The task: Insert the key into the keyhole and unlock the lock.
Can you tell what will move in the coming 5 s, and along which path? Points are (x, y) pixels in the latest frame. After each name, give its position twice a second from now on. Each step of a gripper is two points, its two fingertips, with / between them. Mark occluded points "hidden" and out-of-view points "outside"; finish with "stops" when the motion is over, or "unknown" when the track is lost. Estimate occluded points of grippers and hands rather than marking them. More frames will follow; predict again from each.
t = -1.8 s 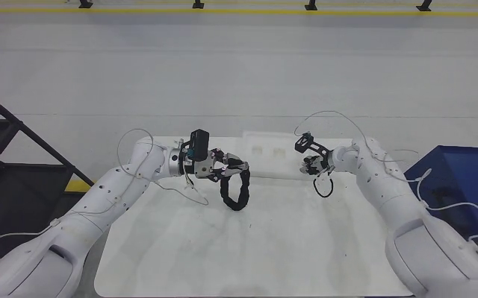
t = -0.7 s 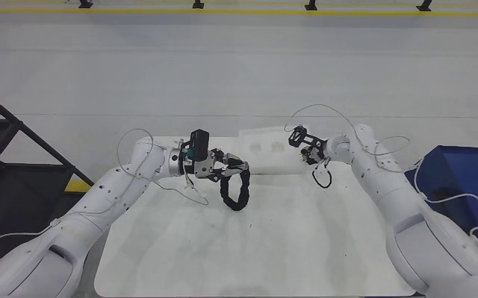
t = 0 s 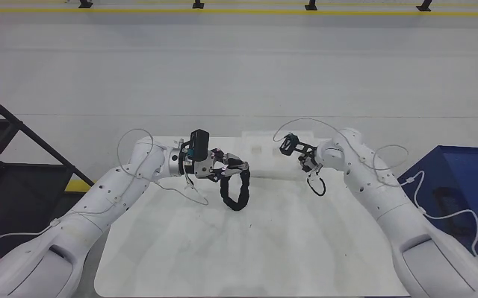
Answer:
black chain lock: (235, 187) (235, 187) (235, 187) (235, 187) (235, 187) (237, 187) (242, 186) (244, 186) (246, 186) (249, 190) (251, 191)
silver key: (301, 165) (302, 168) (294, 167) (283, 166) (278, 168) (272, 175) stops
robot's left gripper: (243, 165)/(243, 167) (243, 165)/(243, 167) (243, 165)/(243, 167) (243, 165)/(243, 167) (243, 165)/(243, 167) (243, 165)/(243, 167) (254, 170)/(254, 171) (252, 169)/(252, 171) (254, 169)/(254, 171) (257, 172)/(257, 174) (259, 175)/(259, 176)
robot's right gripper: (301, 165)/(301, 164) (302, 164)/(302, 164) (291, 166)/(292, 166) (278, 167)/(279, 167) (278, 167)/(279, 166) (274, 174)/(274, 174) (272, 174)/(273, 174) (277, 172)/(277, 172) (275, 174)/(275, 173) stops

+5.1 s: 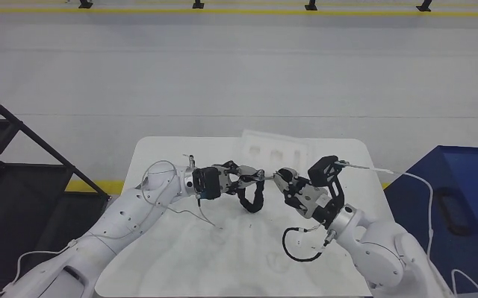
silver key: (273, 177) (272, 175) (272, 172) (271, 173) (271, 172) (270, 171) (269, 170) (269, 168) (268, 167) stops
robot's right gripper: (273, 175)/(273, 175) (275, 171)/(276, 171) (272, 170)/(272, 170) (270, 170)/(270, 170) (268, 170)/(268, 170) (269, 166)/(269, 165) (266, 166)/(266, 166) (266, 164)/(266, 163) (263, 164)/(264, 164) (260, 165)/(260, 165) (258, 166)/(259, 166)

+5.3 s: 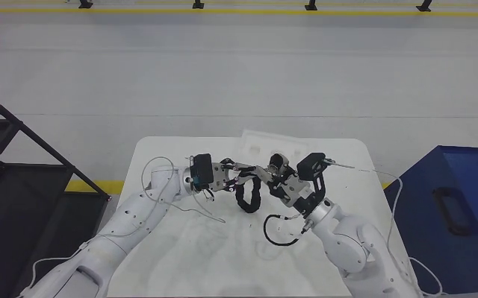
black chain lock: (248, 190) (246, 188) (247, 191) (247, 192) (247, 194) (246, 196) (246, 200) (247, 201) (248, 202) (256, 209) (258, 215)
silver key: (264, 168) (267, 164) (271, 168) (268, 171) (268, 173) (270, 175) (272, 179) (273, 183) (275, 183) (275, 186) (273, 191)
robot's left gripper: (255, 170)/(256, 171) (254, 166)/(254, 168) (256, 170)/(257, 172) (258, 174)/(258, 176) (255, 174)/(256, 176) (255, 173)/(255, 175) (259, 179)/(259, 181) (259, 184)/(259, 186) (261, 186)/(260, 188) stops
robot's right gripper: (253, 170)/(270, 158) (253, 201)/(279, 162) (253, 213)/(277, 165) (249, 215)/(273, 167) (263, 213)/(285, 165) (271, 216)/(284, 163) (273, 215)/(275, 160) (272, 190)/(272, 179) (273, 182)/(273, 180) (274, 184)/(274, 183) (276, 206)/(291, 160)

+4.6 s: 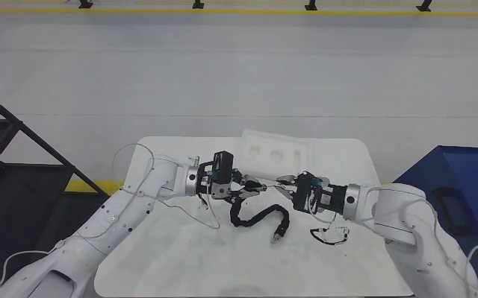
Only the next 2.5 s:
black chain lock: (258, 211) (258, 216) (256, 223) (257, 229) stops
silver key: (276, 186) (273, 192) (276, 216) (277, 225) stops
robot's left gripper: (261, 188)/(261, 190) (258, 192)/(258, 194) (264, 213)/(264, 214) (264, 186)/(263, 223) (244, 119)/(249, 164) (242, 88)/(250, 133)
robot's right gripper: (274, 186)/(275, 183) (278, 206)/(295, 157) (284, 202)/(301, 156) (286, 200)/(301, 158) (290, 170)/(303, 132) (292, 141)/(300, 101)

